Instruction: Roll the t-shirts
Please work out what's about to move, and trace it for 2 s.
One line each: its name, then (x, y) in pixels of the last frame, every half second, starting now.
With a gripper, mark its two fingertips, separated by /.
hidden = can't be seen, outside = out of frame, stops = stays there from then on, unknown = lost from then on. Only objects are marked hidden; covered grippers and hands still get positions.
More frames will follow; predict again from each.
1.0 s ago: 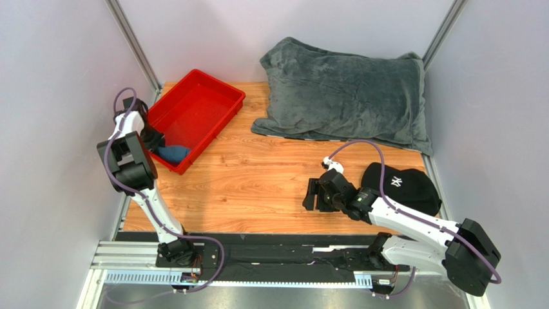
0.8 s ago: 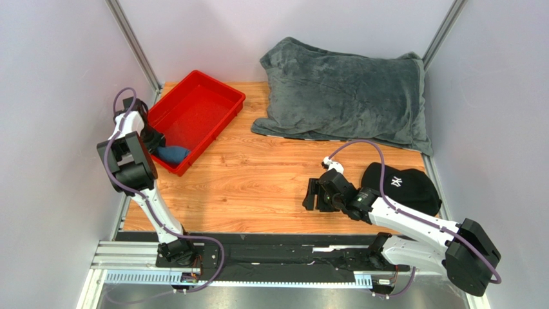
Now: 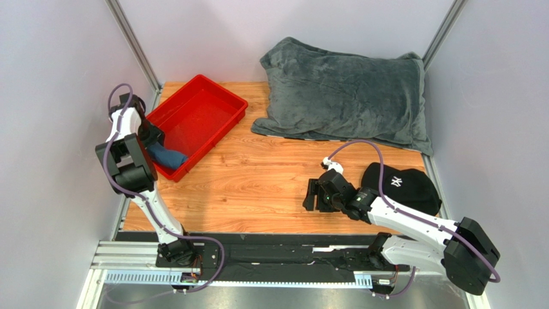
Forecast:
robot's left gripper: (149, 158)/(161, 146) (144, 154)/(157, 139) (182, 147)/(201, 136) (232, 170)/(255, 173) unknown
robot's right gripper: (304, 204)/(320, 204) (304, 204)/(320, 204) (301, 195)/(320, 195) (307, 186)/(329, 188) unknown

